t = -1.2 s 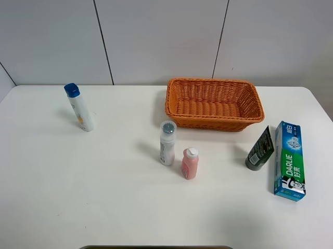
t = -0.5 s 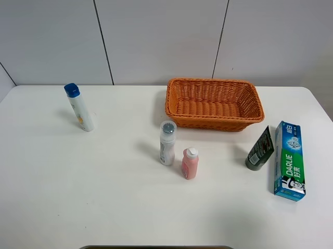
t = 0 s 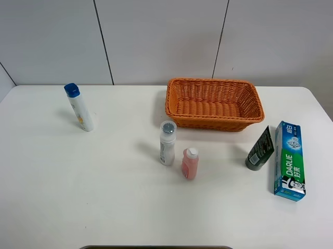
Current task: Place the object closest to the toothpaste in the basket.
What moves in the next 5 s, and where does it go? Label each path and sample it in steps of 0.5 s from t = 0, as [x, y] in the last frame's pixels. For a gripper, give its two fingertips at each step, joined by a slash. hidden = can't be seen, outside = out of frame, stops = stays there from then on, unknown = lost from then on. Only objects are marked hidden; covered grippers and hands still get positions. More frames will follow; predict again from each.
black cosmetic tube: [260, 150] [260, 150] [260, 150] [260, 150] [260, 150] [261, 150] [261, 150] [261, 149] [261, 121] [261, 92] [254, 78]
black robot gripper: outside [263, 126]/[297, 130] [261, 136]/[295, 139] [254, 147]/[286, 150] [247, 154]/[275, 157] [251, 154]/[268, 157] [253, 153]/[263, 157] [253, 152]/[263, 155] [254, 121]/[263, 126] [255, 91]/[264, 96] [248, 77]/[256, 83]

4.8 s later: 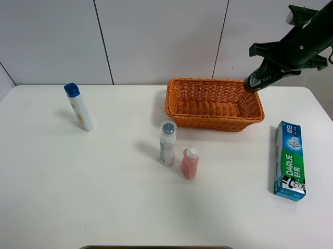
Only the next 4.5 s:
black cosmetic tube: [262, 77] [245, 80] [240, 93] [235, 99] [231, 105] [227, 110] stops
black robot gripper: [256, 75]/[264, 81] [239, 79]/[247, 84] [235, 92]/[242, 97] [250, 76]/[269, 81] [265, 60]/[295, 64] [277, 47]/[316, 51] outside outside outside outside

